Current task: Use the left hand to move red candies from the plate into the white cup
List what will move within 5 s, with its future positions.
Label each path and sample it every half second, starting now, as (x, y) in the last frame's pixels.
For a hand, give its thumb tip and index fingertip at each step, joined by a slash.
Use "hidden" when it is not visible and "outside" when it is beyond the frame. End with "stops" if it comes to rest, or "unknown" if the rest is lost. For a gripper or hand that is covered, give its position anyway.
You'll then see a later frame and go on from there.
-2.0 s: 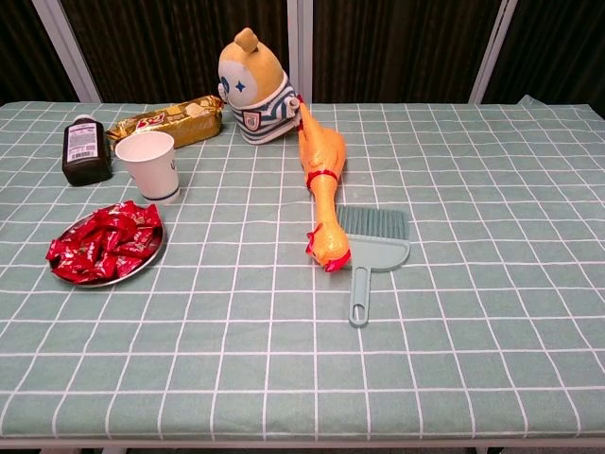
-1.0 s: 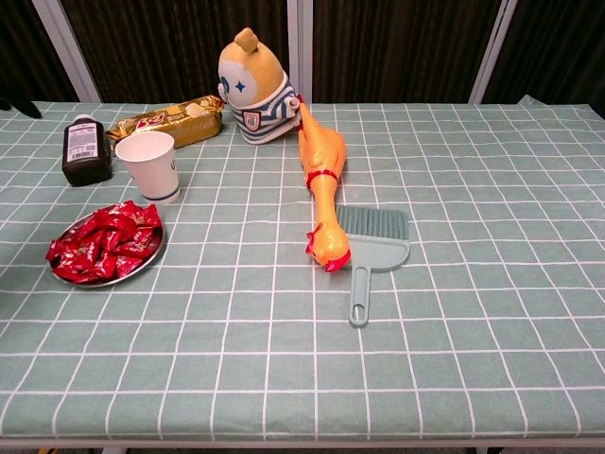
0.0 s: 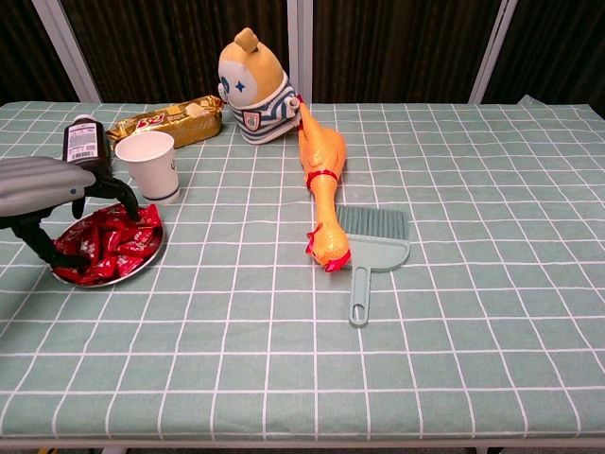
red wrapped candy: (112, 223) (104, 226) (95, 203) (103, 146) (144, 105) (144, 120) hidden hidden hidden hidden hidden
red wrapped candy: (93, 244) (93, 238) (96, 237) (96, 236) (96, 236) (96, 236) (96, 236) (96, 236) (96, 235) (94, 234) (88, 232)
red wrapped candy: (65, 248) (62, 238) (49, 240) stops
red wrapped candy: (89, 228) (83, 227) (76, 219) (83, 230) (83, 230) (83, 230) (83, 230) (83, 230) (83, 229) (79, 226) (67, 223)
red wrapped candy: (77, 239) (73, 233) (68, 233) (68, 235) (68, 235) (68, 235) (68, 235) (68, 235) (68, 235) (67, 234) (61, 234)
red wrapped candy: (78, 264) (72, 266) (71, 261) (70, 262) (70, 262) (70, 262) (70, 262) (70, 262) (70, 261) (69, 259) (59, 263)
red wrapped candy: (61, 260) (55, 262) (50, 258) (51, 260) (51, 260) (51, 260) (51, 260) (51, 260) (51, 260) (53, 258) (44, 261)
five-fingered robot left hand: (89, 262)/(137, 219) (103, 251)/(126, 230) (103, 227)/(111, 221) (118, 166)/(119, 162) (152, 124)/(159, 121) (150, 135)/(164, 125) (115, 152)/(153, 109) (54, 243)/(109, 184) (66, 273)/(116, 225) (76, 269)/(111, 237) (85, 260)/(105, 243)

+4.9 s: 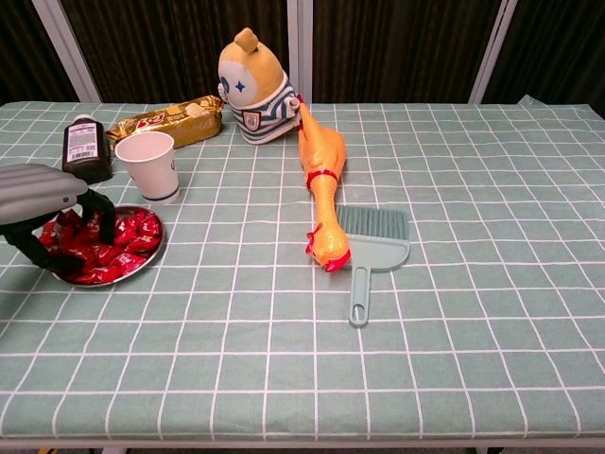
red wrapped candy: (90, 233) (83, 230) (79, 216) (113, 124) (136, 107) (144, 106) (141, 108) (133, 114) (134, 156) stops
red wrapped candy: (106, 254) (98, 257) (102, 240) (136, 150) (158, 133) (166, 132) (162, 133) (148, 142) (151, 157) stops
red wrapped candy: (51, 234) (40, 244) (34, 258) stops
red wrapped candy: (70, 221) (56, 230) stops
red wrapped candy: (63, 233) (51, 237) (40, 242) stops
red wrapped candy: (64, 259) (36, 280) (38, 296) stops
red wrapped candy: (51, 256) (14, 278) stops
five-fingered robot left hand: (83, 263)/(107, 243) (92, 251)/(98, 244) (96, 234)/(101, 228) (131, 145)/(136, 139) (153, 126)/(158, 120) (161, 125)/(165, 118) (158, 127)/(161, 119) (148, 133)/(151, 126) (141, 134)/(149, 136) (107, 112)/(130, 73) (20, 177)/(44, 127)

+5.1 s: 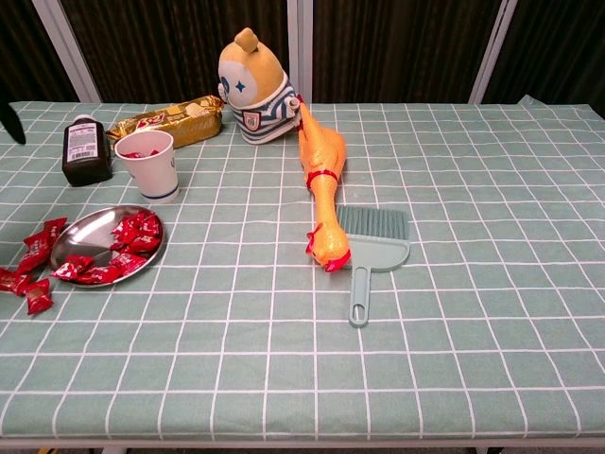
red wrapped candy: (34, 258) (34, 258) (34, 258) (31, 260) (32, 265) (30, 248) (53, 166) (118, 128) (147, 149) stops
red wrapped candy: (53, 231) (53, 231) (53, 230) (56, 227) (58, 225) (65, 223) stops
red wrapped candy: (12, 282) (14, 282) (14, 283) (6, 285) (0, 288) stops
five-fingered robot left hand: (0, 194)/(24, 144) (1, 251)/(26, 218) (16, 268)/(37, 238) (22, 274)/(37, 248) (27, 276)/(36, 254) (28, 257)/(30, 237) (52, 175)/(52, 156) (113, 130)/(118, 111) (123, 138)/(140, 117) (64, 152)/(88, 112) (33, 216)/(53, 184)

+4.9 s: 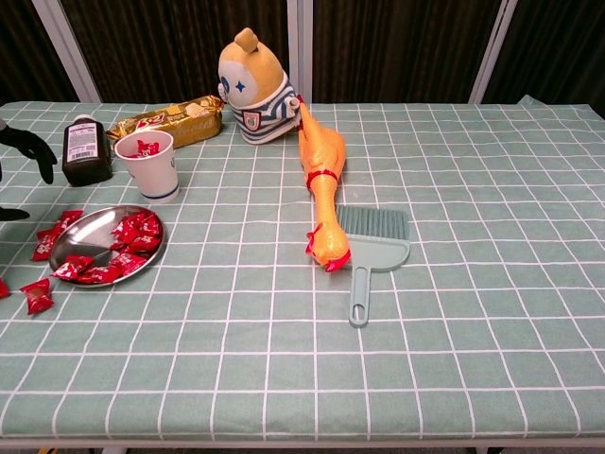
red wrapped candy: (67, 222) (69, 222) (71, 221) (68, 220) (72, 217) (71, 217) (74, 213) (75, 211) (75, 211) (74, 211) (67, 205)
five-fingered robot left hand: (28, 215)/(49, 183) (54, 219)/(70, 190) (66, 223)/(81, 196) (58, 227)/(73, 200) (54, 219)/(67, 193) (72, 217)/(86, 190) (74, 219)/(83, 193) (77, 221)/(86, 198) (75, 222)/(80, 203) (77, 221)/(82, 203) (71, 213)/(74, 197)

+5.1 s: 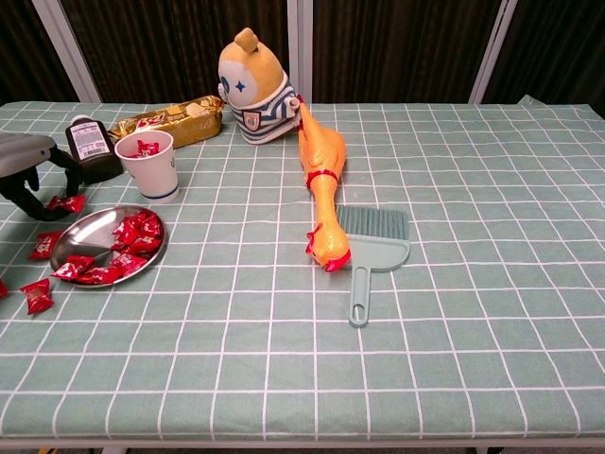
red wrapped candy: (66, 203) (53, 121) (135, 120) (141, 148) stops
five-fingered robot left hand: (70, 211)/(72, 196) (59, 131)/(58, 112) (138, 130)/(140, 112) (135, 142)/(152, 118) (56, 161)/(81, 126) (9, 221)/(42, 188) (5, 259)/(44, 235) (10, 261)/(51, 239) (5, 254)/(39, 231) (16, 250)/(40, 228) (26, 254)/(44, 236)

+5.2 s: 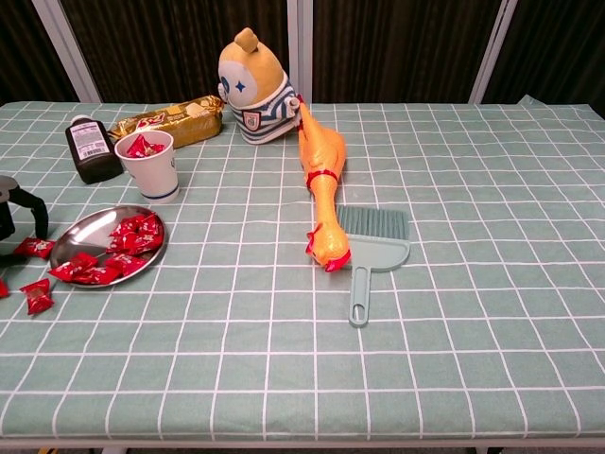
red wrapped candy: (34, 248) (36, 223) (67, 129) (138, 117) (156, 135) stops
five-fingered robot left hand: (26, 258)/(42, 239) (35, 232)/(34, 215) (66, 139)/(64, 119) (132, 126)/(134, 105) (137, 146)/(149, 121) (65, 127)/(80, 104) outside (0, 293)/(0, 260) (0, 294)/(0, 263) (0, 297)/(0, 269) (0, 299)/(0, 274)

